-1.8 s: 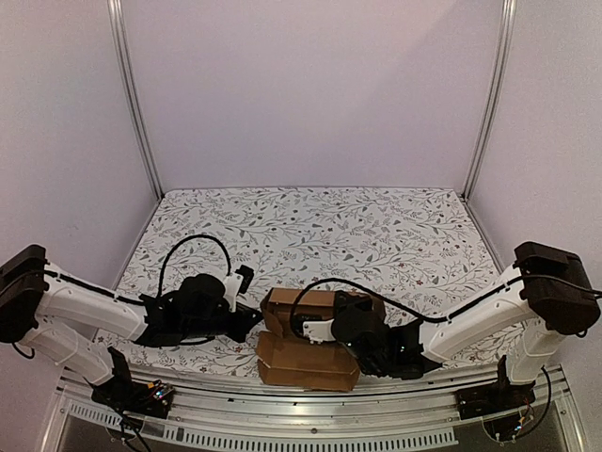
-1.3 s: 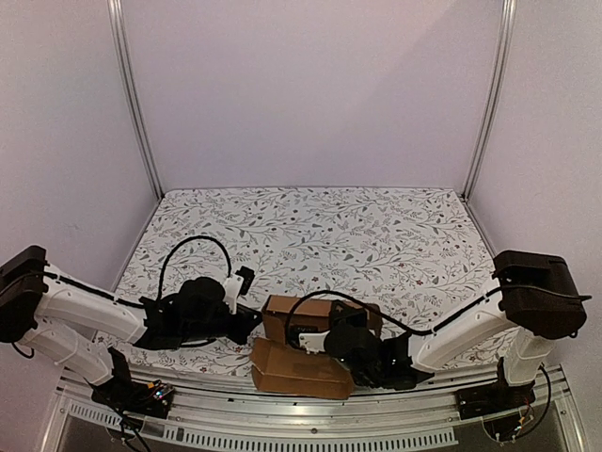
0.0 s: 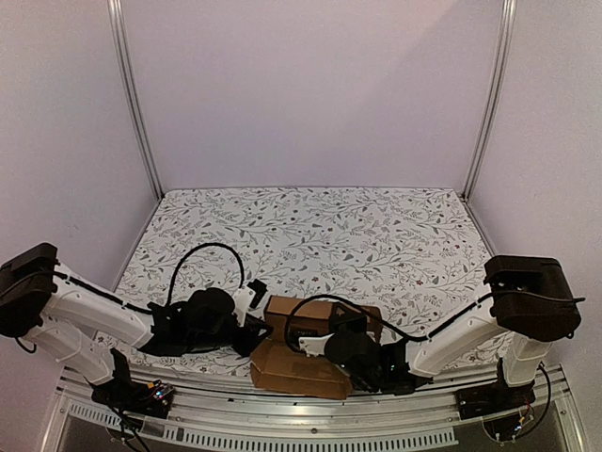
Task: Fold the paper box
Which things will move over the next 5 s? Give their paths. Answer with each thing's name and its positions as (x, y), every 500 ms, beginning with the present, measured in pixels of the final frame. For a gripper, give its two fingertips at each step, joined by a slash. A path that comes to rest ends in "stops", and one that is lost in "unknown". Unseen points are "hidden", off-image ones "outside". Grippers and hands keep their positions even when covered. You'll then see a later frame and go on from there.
brown cardboard box: (312, 345) (312, 345) (312, 344) (310, 346) (311, 341) (323, 345) (332, 346) stops
robot's left gripper: (264, 325)/(272, 330) (269, 317)/(278, 323) (272, 312)/(280, 317) (276, 307)/(278, 308) (285, 299)/(286, 299) (307, 303)/(308, 304) (321, 302)/(322, 303) (320, 304)/(322, 305) (311, 307)/(316, 312) (313, 302)/(320, 307) (317, 301)/(323, 305)
robot's right gripper: (336, 304)/(336, 304) (336, 305)/(336, 305) (335, 305)/(335, 305) (328, 308)/(328, 305) (320, 316)/(327, 288) (339, 298)/(353, 271) (335, 300)/(338, 298) (333, 300)/(333, 300) stops

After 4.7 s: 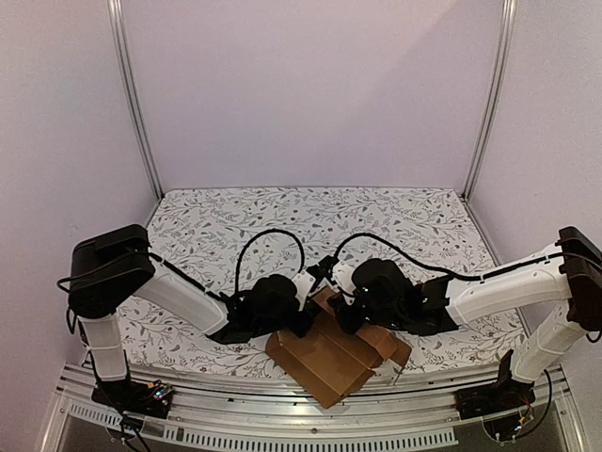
brown cardboard box: (333, 346) (333, 346) (334, 345) (329, 337) (318, 325) (316, 325) (316, 327) (317, 327) (319, 319) (318, 307) (315, 294)
robot's left gripper: (315, 302)/(322, 307) (319, 301)/(324, 305) (322, 303)/(323, 304) (304, 295)/(305, 295) (279, 292)/(280, 293) (276, 299)/(278, 299) (276, 301)/(278, 302) (279, 304)/(280, 304) (288, 302)/(289, 302) (279, 295)/(280, 295) (280, 288)/(281, 288)
robot's right gripper: (329, 301)/(329, 301) (329, 302)/(329, 301) (329, 301)/(329, 301) (336, 301)/(346, 292) (368, 289)/(369, 289) (371, 296)/(371, 296) (357, 301)/(357, 301) (353, 298)/(353, 297) (355, 281)/(355, 281) (366, 274)/(366, 274) (397, 273)/(397, 273)

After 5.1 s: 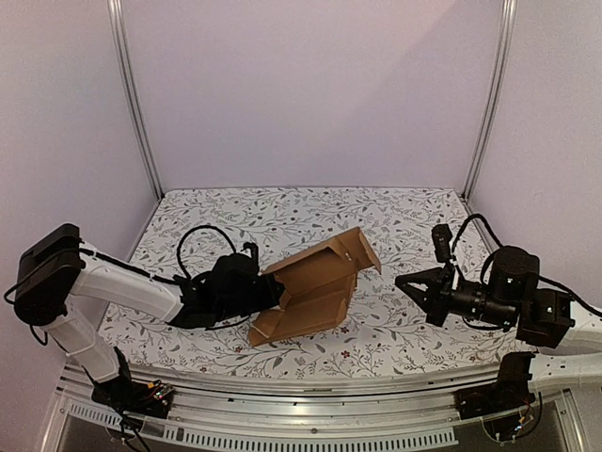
brown cardboard box: (314, 290) (315, 283) (314, 278) (314, 280) (315, 284) (307, 280) (293, 276) (280, 274) (281, 275) (284, 270) (286, 273)
robot's left gripper: (280, 287)/(281, 287) (286, 289)/(287, 289) (290, 285)/(290, 285) (292, 287)/(292, 286) (287, 281)/(288, 280) (278, 270)/(279, 270) (248, 261)/(250, 261) (240, 259)/(242, 258) (240, 258)/(241, 257) (248, 252)/(249, 252) (248, 254)/(250, 254)
robot's right gripper: (396, 280)/(396, 280) (376, 271)/(376, 271) (365, 259)/(365, 259) (354, 256)/(354, 256) (353, 266)/(353, 266) (366, 276)/(366, 276) (362, 278)/(362, 278) (328, 268)/(328, 268) (335, 284)/(335, 284) (351, 293)/(351, 293) (369, 281)/(372, 278)

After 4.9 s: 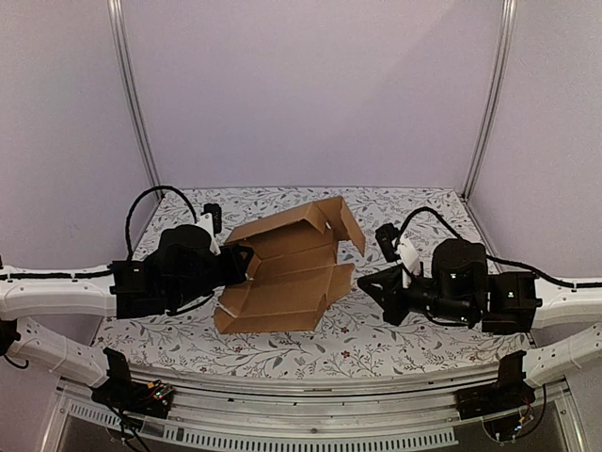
brown cardboard box: (287, 268) (284, 287) (285, 301) (284, 308) (282, 307) (281, 304) (283, 298) (283, 296) (285, 293) (291, 294) (291, 293)
robot's left gripper: (250, 252)/(251, 252) (246, 260)/(247, 260) (254, 264)/(255, 264) (257, 267)/(258, 268) (257, 269)/(258, 269) (250, 264)/(252, 264) (249, 269)/(250, 269) (246, 272)/(247, 272) (246, 272)/(247, 272) (251, 275)/(252, 275) (250, 276)/(251, 275)
robot's right gripper: (358, 282)/(359, 282) (393, 272)/(405, 258) (378, 298)/(386, 269) (358, 307)/(362, 284) (340, 306)/(344, 285) (328, 299)/(335, 281) (321, 273)/(333, 258) (315, 272)/(329, 258) (315, 264)/(330, 252) (322, 256)/(331, 250) (324, 249)/(325, 248)

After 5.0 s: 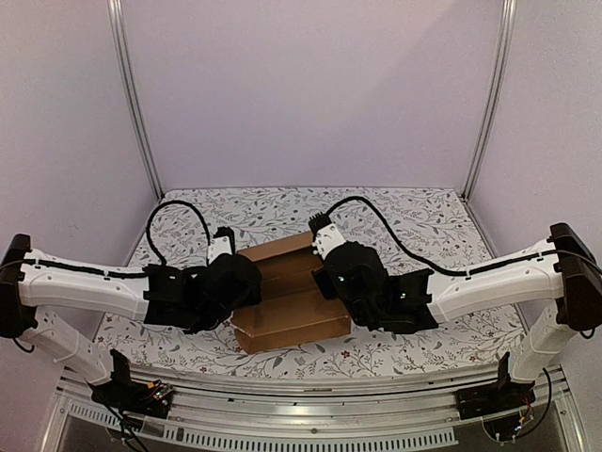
brown cardboard box: (291, 293) (292, 295) (296, 298) (305, 305) (303, 322) (304, 331) (305, 335) stops
robot's left gripper: (250, 276)/(251, 275) (249, 280)/(260, 279) (246, 292)/(272, 291) (224, 286)/(255, 292) (241, 266)/(266, 271) (294, 264)/(294, 264) (310, 270)/(310, 270) (313, 276)/(313, 276) stops
robot's right gripper: (324, 249)/(326, 248) (323, 249)/(324, 249) (321, 251)/(322, 250) (322, 262)/(323, 261) (308, 282)/(308, 281) (305, 286)/(305, 285) (306, 287)/(306, 286) (306, 294)/(312, 288) (312, 296)/(319, 288) (306, 285)/(311, 281) (303, 288)/(309, 282)

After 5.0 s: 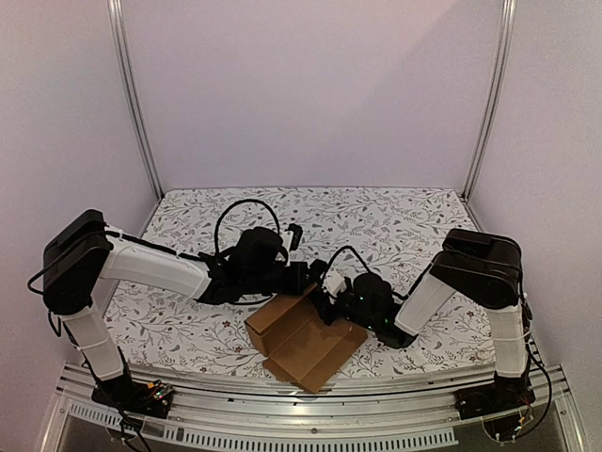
brown cardboard box: (306, 337) (304, 337) (304, 337) (304, 336) (320, 333) (351, 326) (381, 319) (364, 320) (362, 330) stops
robot's left gripper: (314, 277)/(314, 277) (314, 276)/(314, 276) (313, 276)/(313, 276) (312, 276)/(312, 276) (277, 255)/(299, 257) (236, 254)/(261, 257) (226, 263)/(250, 267) (224, 267)/(248, 271) (225, 266)/(248, 270) (234, 268)/(258, 273) (274, 271)/(296, 278)
robot's right gripper: (303, 290)/(309, 283) (307, 289)/(308, 288) (306, 294)/(313, 287) (309, 292)/(309, 291) (311, 291)/(312, 290) (329, 278)/(329, 277) (369, 292)/(369, 291) (362, 297)/(361, 292) (361, 299)/(359, 283) (364, 263)/(369, 241) (408, 269)/(424, 247)

